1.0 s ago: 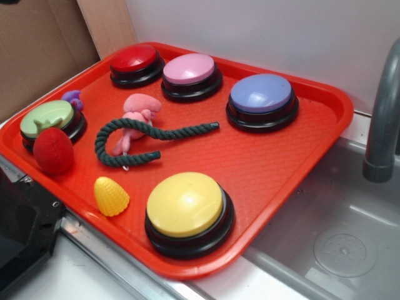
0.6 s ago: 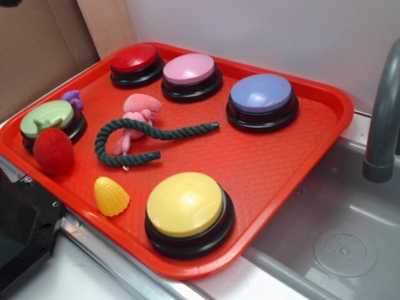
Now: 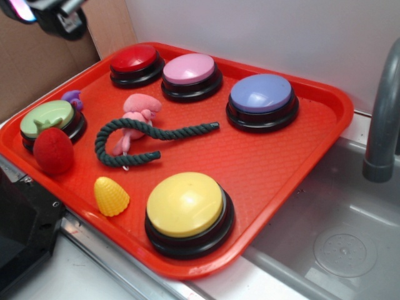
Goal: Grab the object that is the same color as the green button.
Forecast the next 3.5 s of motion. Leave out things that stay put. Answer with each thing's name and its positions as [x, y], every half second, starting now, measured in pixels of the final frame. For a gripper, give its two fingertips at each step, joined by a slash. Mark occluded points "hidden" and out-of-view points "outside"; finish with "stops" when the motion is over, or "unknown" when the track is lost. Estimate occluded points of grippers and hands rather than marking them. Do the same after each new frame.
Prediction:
dark green rope: [144, 135] [144, 135] [144, 135] [144, 135] [144, 135] [143, 135] [135, 127] [122, 106]
robot's right gripper: [41, 21]/[75, 31] [111, 49]/[136, 68] [174, 92]/[184, 115] [192, 116]/[197, 142] [199, 121]/[203, 145] [198, 126]/[201, 137] [186, 116]/[190, 123] [153, 35]/[162, 39]

